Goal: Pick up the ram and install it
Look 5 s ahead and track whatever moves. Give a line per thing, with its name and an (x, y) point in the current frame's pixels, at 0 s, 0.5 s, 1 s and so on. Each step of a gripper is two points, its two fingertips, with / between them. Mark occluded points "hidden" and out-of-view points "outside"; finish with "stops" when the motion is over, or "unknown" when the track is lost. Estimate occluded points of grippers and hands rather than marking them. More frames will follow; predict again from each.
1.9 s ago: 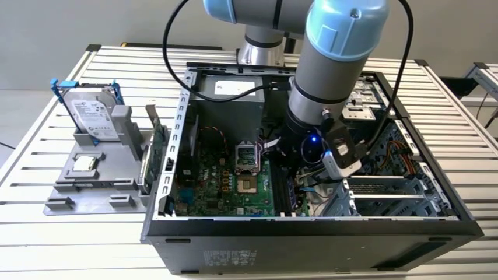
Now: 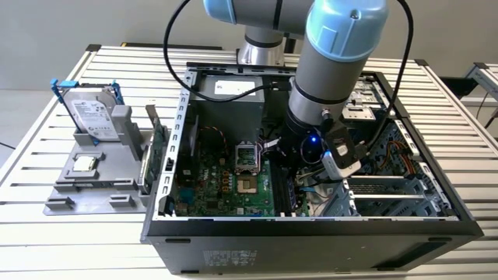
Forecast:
gripper: (290, 175)/(290, 175) (290, 175)/(290, 175) (290, 175)/(290, 175) (290, 175)/(290, 175) (290, 175)/(290, 175) (312, 172)/(269, 171) (312, 172)/(269, 171) (312, 172)/(269, 171) (312, 171)/(270, 171) (314, 168)/(270, 168) (315, 165)/(271, 164)

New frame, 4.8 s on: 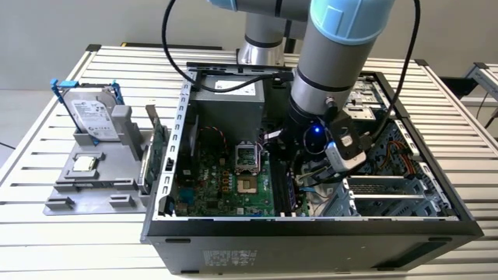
gripper: (315, 166)/(271, 165) (316, 164)/(272, 163) (316, 164)/(272, 163) (292, 167)/(292, 167) stops

